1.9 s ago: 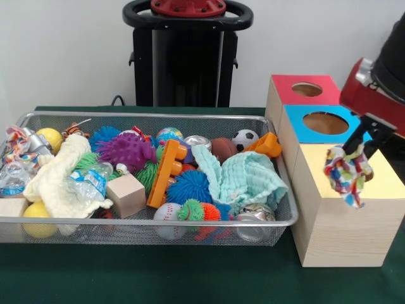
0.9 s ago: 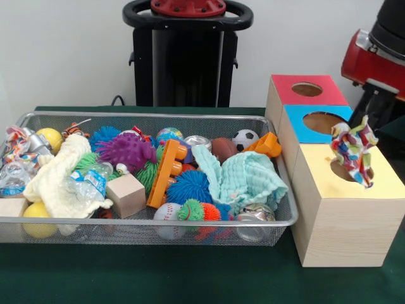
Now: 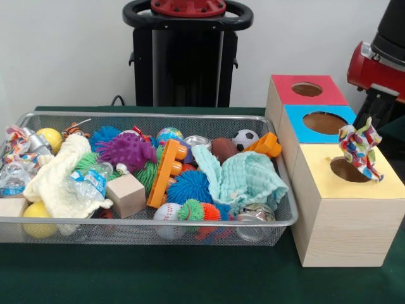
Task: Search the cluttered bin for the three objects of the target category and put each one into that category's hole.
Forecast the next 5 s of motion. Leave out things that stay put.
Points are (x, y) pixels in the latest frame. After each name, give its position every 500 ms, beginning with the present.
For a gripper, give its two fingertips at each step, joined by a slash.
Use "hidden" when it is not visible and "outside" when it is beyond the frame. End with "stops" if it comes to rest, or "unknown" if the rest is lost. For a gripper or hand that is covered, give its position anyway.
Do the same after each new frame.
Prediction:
multicolored patterned cloth: (360, 147) (352, 155) (350, 156) (350, 159) (351, 162) (353, 167) (352, 173) (350, 181) (347, 190) (343, 197) (340, 197)
black two-finger gripper: (354, 129)/(370, 134) (346, 136)/(361, 141) (345, 139)/(359, 143) (345, 142)/(359, 147) (350, 149)/(364, 153) (353, 156)/(368, 160) (352, 163)/(366, 166) (349, 171)/(363, 174) (345, 179)/(359, 182) (340, 185)/(354, 187) (335, 184)/(349, 187)

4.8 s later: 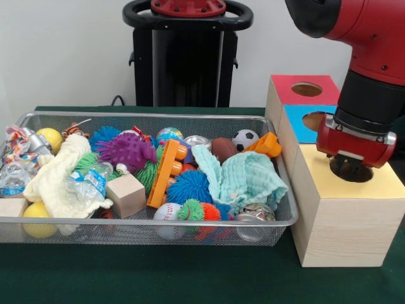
multicolored patterned cloth: (340, 198) (340, 196) (341, 196) (340, 195) (339, 193) (339, 192) (339, 191) (340, 187) (342, 182) (344, 178) (348, 175)
black two-finger gripper: (336, 186)/(350, 188) (335, 182)/(349, 185) (336, 182)/(350, 185) (335, 180)/(349, 183) (334, 177)/(348, 180) (333, 175)/(346, 179) (332, 173)/(345, 177) (331, 170)/(344, 174) (329, 168)/(342, 171) (326, 165)/(340, 169) (320, 163)/(346, 170)

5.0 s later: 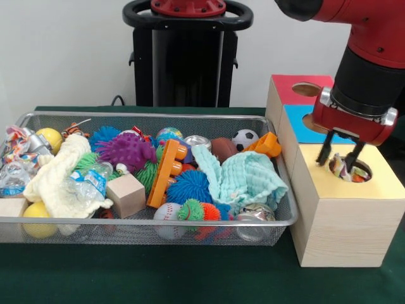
multicolored patterned cloth: (348, 175) (349, 171) (347, 170) (346, 180) (345, 191) stops
black two-finger gripper: (320, 163)/(346, 170) (307, 158)/(344, 170) (304, 157)/(341, 170) (305, 153)/(342, 167) (303, 147)/(341, 162) (278, 154)/(317, 170) (211, 180)/(248, 195) (130, 198)/(162, 213) (121, 179)/(154, 194) (117, 164)/(152, 177) (79, 150)/(111, 162)

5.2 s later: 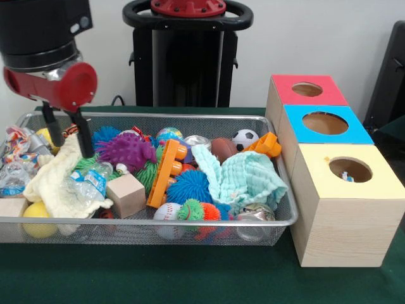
black two-finger gripper: (58, 145)/(88, 157) (55, 141)/(85, 153) (56, 140)/(87, 151) (68, 142)/(99, 153) (70, 145)/(100, 154) (51, 143)/(79, 153) (49, 139)/(76, 149) (63, 138)/(90, 146) (59, 140)/(84, 148) (42, 137)/(65, 144) (37, 137)/(59, 145)

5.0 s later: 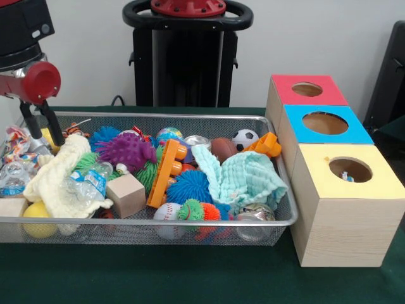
black two-finger gripper: (37, 137)/(59, 145) (47, 144)/(70, 151) (54, 149)/(76, 155) (54, 150)/(74, 155) (54, 152)/(71, 156) (54, 154)/(69, 158) (55, 154)/(69, 157) (55, 147)/(72, 150) (42, 143)/(59, 147) (13, 153)/(25, 157) (0, 160)/(11, 164)

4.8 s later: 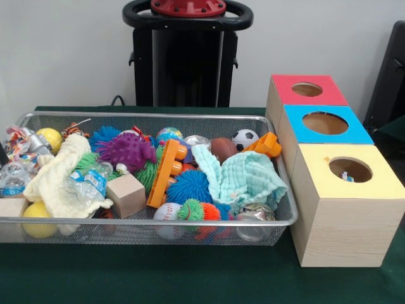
black two-finger gripper: (0, 161)/(5, 165) (0, 159)/(19, 163) (9, 175)/(32, 177) (23, 177)/(47, 178) (17, 151)/(38, 152) (3, 121)/(14, 121) (5, 111)/(19, 110) (23, 114)/(44, 113) (47, 120)/(68, 118) (65, 129)/(86, 125) (68, 132)/(89, 127)

